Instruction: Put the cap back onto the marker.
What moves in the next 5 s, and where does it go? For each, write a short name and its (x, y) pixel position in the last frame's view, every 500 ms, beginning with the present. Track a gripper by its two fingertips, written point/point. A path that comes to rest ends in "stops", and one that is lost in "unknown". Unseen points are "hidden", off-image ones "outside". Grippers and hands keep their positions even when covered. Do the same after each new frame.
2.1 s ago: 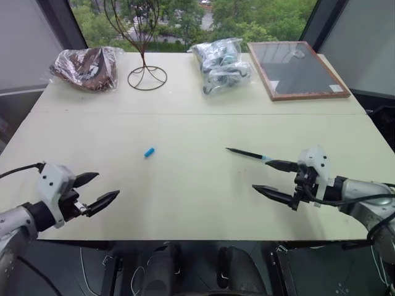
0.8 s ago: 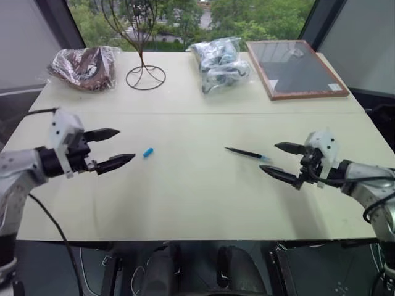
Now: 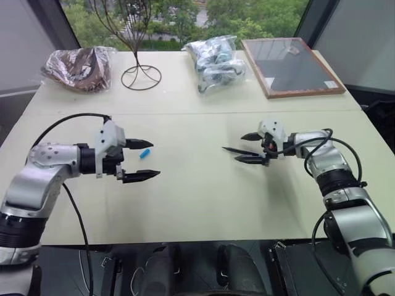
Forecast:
black marker with blue end: (246, 154) (246, 154) (246, 154) (247, 149) (246, 134) (245, 147) (245, 146) (245, 146) (247, 143) (252, 132) (240, 129)
blue marker cap: (144, 153) (144, 153) (144, 153) (144, 153) (144, 153) (144, 153) (144, 153) (145, 153) (149, 146) (166, 123) (191, 131)
left gripper: (154, 145)/(160, 172) (153, 144)/(162, 171) (153, 144)/(163, 170) (145, 142)/(157, 167) (114, 136)/(129, 156) (123, 146)/(139, 162) (136, 148)/(151, 163) (142, 148)/(153, 158) (149, 144)/(151, 148) (167, 121)/(168, 126) (192, 128)/(192, 134)
right gripper: (240, 138)/(234, 158) (234, 141)/(230, 160) (233, 146)/(231, 158) (234, 146)/(233, 150) (232, 130)/(231, 135) (228, 143)/(228, 148) (228, 141)/(228, 146) (228, 141)/(228, 146) (230, 139)/(230, 144) (236, 130)/(235, 135) (224, 128)/(224, 133)

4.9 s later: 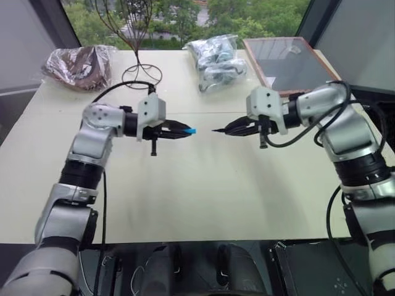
black marker with blue end: (241, 129) (237, 130) (234, 130) (232, 130) (231, 129) (231, 130) (230, 131) (229, 133) (228, 134) stops
blue marker cap: (189, 131) (194, 130) (196, 130) (197, 130) (197, 130) (194, 131) (196, 131) (202, 132) stops
left gripper: (191, 129)/(191, 134) (195, 128)/(195, 133) (198, 128)/(198, 133) (199, 128)/(199, 133) (199, 128)/(199, 133) (196, 128)/(196, 134) (198, 128)/(198, 134) (204, 129)/(204, 136) stops
right gripper: (225, 128)/(225, 133) (220, 128)/(220, 133) (218, 128)/(218, 134) (216, 128)/(216, 134) (215, 128)/(215, 133) (215, 128)/(215, 134) (214, 129)/(214, 134) (214, 130)/(214, 136) stops

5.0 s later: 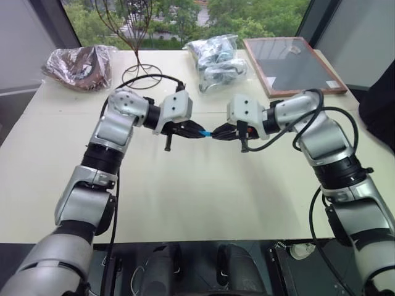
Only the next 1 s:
black marker with blue end: (226, 134) (230, 133) (247, 143)
blue marker cap: (204, 133) (208, 132) (226, 139)
left gripper: (206, 131)/(205, 137) (209, 129)/(209, 136) (201, 112)/(200, 134)
right gripper: (212, 132)/(212, 138) (215, 131)/(216, 136) (234, 139)/(234, 144)

